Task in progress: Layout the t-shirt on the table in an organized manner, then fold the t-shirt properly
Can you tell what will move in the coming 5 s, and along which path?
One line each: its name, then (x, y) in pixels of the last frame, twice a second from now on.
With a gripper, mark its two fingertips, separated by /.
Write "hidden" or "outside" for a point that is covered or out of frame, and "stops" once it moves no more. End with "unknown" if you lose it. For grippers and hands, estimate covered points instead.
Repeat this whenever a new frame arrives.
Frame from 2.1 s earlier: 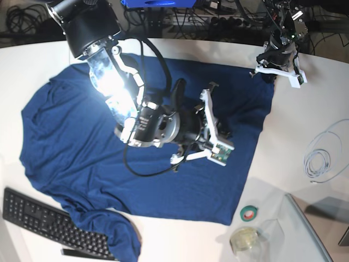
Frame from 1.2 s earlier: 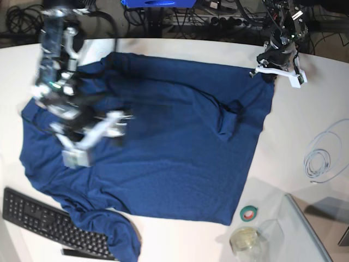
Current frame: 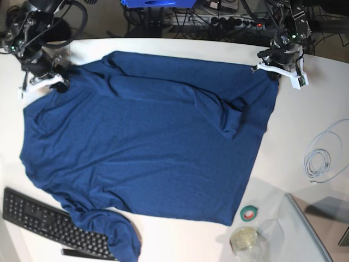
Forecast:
blue long-sleeved t-shirt: (142, 140) (141, 136) (140, 132) (139, 129) (139, 129) (139, 129) (139, 128) (139, 128) (137, 128) (135, 134) (134, 140)
robot's left gripper: (272, 77)/(271, 77) (275, 68)/(274, 68) (272, 59)/(271, 59) (263, 58)/(262, 58) (263, 59)/(262, 59) (264, 55)/(263, 55) (267, 53)/(266, 53) (268, 63)/(268, 63) (261, 73)/(261, 74) (262, 90)/(262, 90) (264, 98)/(264, 99)
robot's right gripper: (61, 91)/(60, 90) (40, 81)/(39, 81) (42, 72)/(41, 72) (36, 73)/(25, 63) (44, 69)/(32, 59) (39, 60)/(39, 60) (36, 60)/(35, 59) (36, 61)/(36, 61) (33, 75)/(32, 75) (34, 90)/(33, 90) (31, 100)/(31, 99)

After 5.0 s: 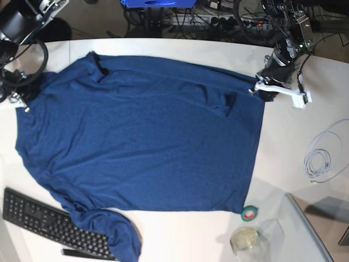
blue long-sleeved t-shirt: (134, 140) (135, 147) stops
robot's left gripper: (264, 98)/(264, 99) (269, 100)/(269, 100) (271, 108)/(270, 108) (268, 105)/(267, 106) (269, 109)/(268, 109) (264, 106)/(264, 106) (278, 101)/(268, 113) (316, 77)/(308, 88) (312, 72)/(312, 72) stops
robot's right gripper: (31, 100)/(31, 99) (29, 103)/(29, 103) (37, 112)/(37, 111) (39, 110)/(39, 110) (36, 111)/(36, 110) (36, 111)/(35, 110) (31, 127)/(22, 118) (94, 88)/(80, 86) (100, 85)/(82, 79) (100, 87)/(85, 82) (93, 88)/(92, 88)

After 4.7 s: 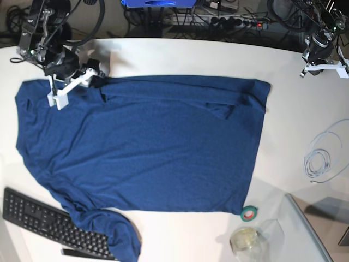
robot's left gripper: (312, 72)/(312, 72) (312, 72)/(312, 72) (312, 72)/(312, 72) (313, 72)/(313, 72) (313, 72)/(313, 72) (313, 71)/(313, 71) (315, 69)/(315, 69) (315, 69)/(315, 69) (289, 63)/(289, 63) (288, 75)/(276, 82) (268, 86)/(257, 92)
robot's right gripper: (99, 88)/(87, 84) (93, 90)/(93, 90) (91, 116)/(91, 115) (99, 121)/(98, 121) (88, 134)/(76, 126) (119, 97)/(118, 97) (121, 99)/(121, 99) (120, 118)/(119, 118) (70, 111)/(60, 107) (44, 98)/(36, 91) (45, 97)/(37, 90)

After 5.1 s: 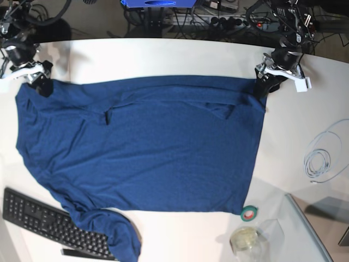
blue long-sleeved t-shirt: (136, 149) (136, 149) (136, 149) (136, 149) (138, 149) (143, 147) (147, 142) (147, 138) (148, 132) (148, 127) (149, 124)
robot's left gripper: (268, 88)/(258, 93) (262, 89)/(261, 90) (263, 89)/(262, 89) (264, 89)/(263, 89) (269, 91)/(269, 91) (276, 94)/(276, 94) (283, 88)/(282, 89) (287, 88)/(286, 88) (284, 77)/(284, 77) (285, 72)/(284, 73) (285, 72)/(284, 72)
robot's right gripper: (43, 97)/(35, 91) (28, 89)/(22, 80) (29, 88)/(25, 71) (28, 96)/(26, 83) (28, 90)/(28, 90) (22, 103)/(22, 102) (25, 98)/(25, 97) (28, 86)/(28, 85) (28, 75)/(28, 75) (28, 65)/(28, 65) (33, 61)/(33, 60)

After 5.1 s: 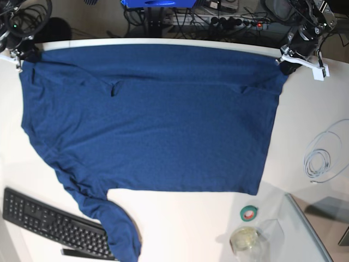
robot's left gripper: (285, 72)/(284, 72) (285, 72)/(285, 73) (292, 69)/(283, 74) (328, 69)/(317, 78) (303, 92)/(303, 92) (304, 92)/(303, 92) (303, 92)/(303, 92) (303, 91)/(303, 91) (289, 91)/(289, 91) (291, 91)/(291, 91) (290, 88)/(290, 88)
robot's right gripper: (33, 61)/(33, 60) (32, 61)/(32, 60) (24, 77)/(23, 60) outside (36, 169)/(21, 162) (37, 161)/(28, 157) (39, 152)/(31, 147) (32, 154)/(32, 154) (37, 161)/(28, 157) (57, 166)/(47, 163) (46, 163)/(44, 162)

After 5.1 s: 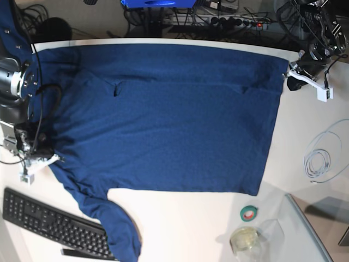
robot's right gripper: (46, 163)/(45, 163) (47, 171)/(47, 171) (66, 145)/(65, 145) (72, 168)/(55, 166) (77, 177)/(63, 172) (74, 176)/(65, 173) (72, 172)/(70, 171) (66, 185)/(65, 185) (73, 187)/(65, 183) (68, 171)/(68, 171) (77, 188)/(76, 188)

